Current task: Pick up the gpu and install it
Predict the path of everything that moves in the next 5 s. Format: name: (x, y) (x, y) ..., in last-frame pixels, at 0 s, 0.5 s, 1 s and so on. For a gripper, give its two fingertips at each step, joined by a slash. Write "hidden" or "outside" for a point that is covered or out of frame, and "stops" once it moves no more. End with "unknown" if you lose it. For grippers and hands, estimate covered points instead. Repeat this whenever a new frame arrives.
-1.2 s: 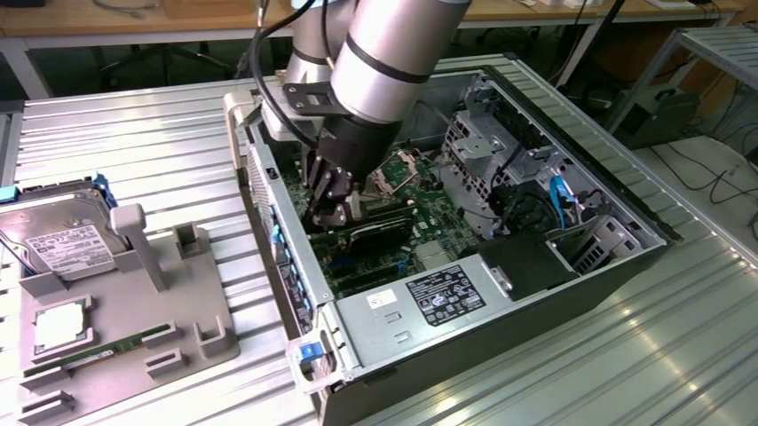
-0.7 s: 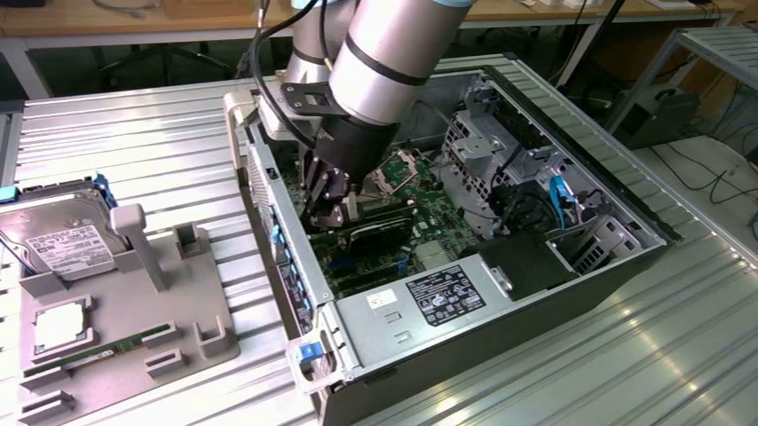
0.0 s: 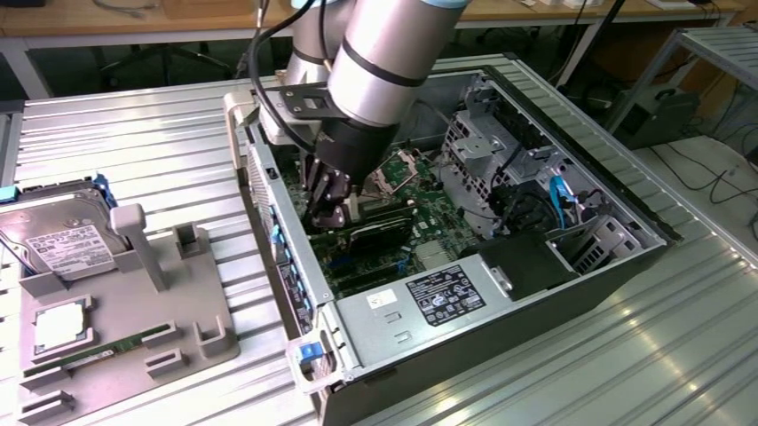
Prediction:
gripper: (311, 227)/(312, 228) (321, 225)/(321, 225) (329, 224)/(329, 224) (333, 224)/(333, 225) stops

